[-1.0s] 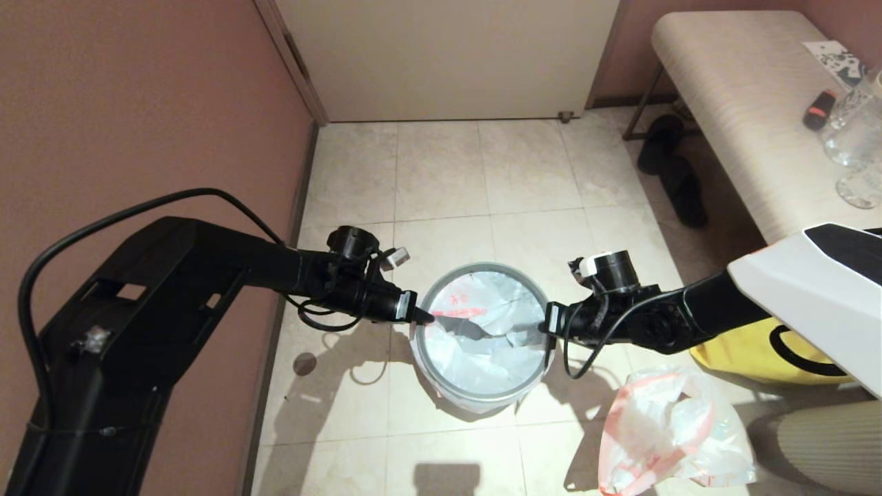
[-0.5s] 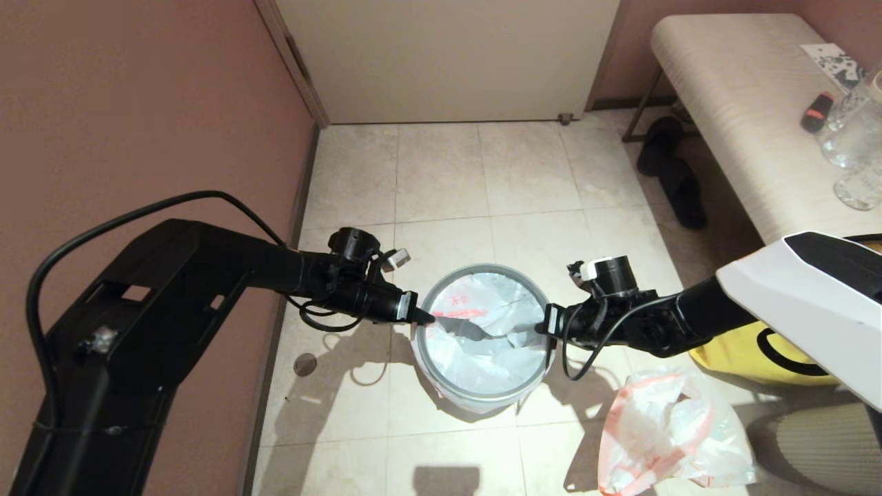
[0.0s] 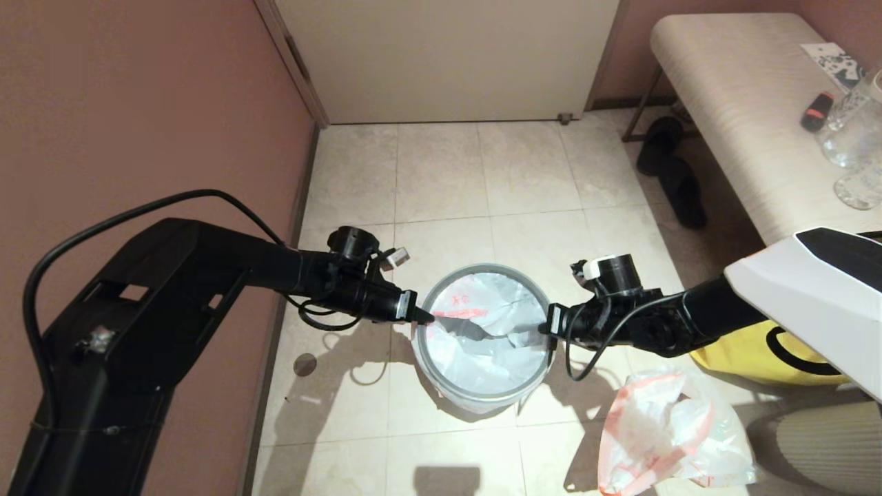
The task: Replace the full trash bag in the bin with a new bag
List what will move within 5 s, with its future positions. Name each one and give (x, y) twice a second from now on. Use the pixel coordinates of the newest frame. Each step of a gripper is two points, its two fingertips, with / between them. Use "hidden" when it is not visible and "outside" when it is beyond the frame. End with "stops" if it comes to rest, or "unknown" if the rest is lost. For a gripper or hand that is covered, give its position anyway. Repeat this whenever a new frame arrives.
robot's left gripper: (424, 319)/(424, 319) (421, 304)/(422, 304) (381, 286)/(382, 286) (257, 259)/(259, 259) outside outside outside outside outside stops
robot's right gripper: (547, 328)/(548, 328) (538, 307)/(539, 308) (592, 283)/(593, 283) (739, 311)/(741, 311) outside outside outside outside outside outside outside

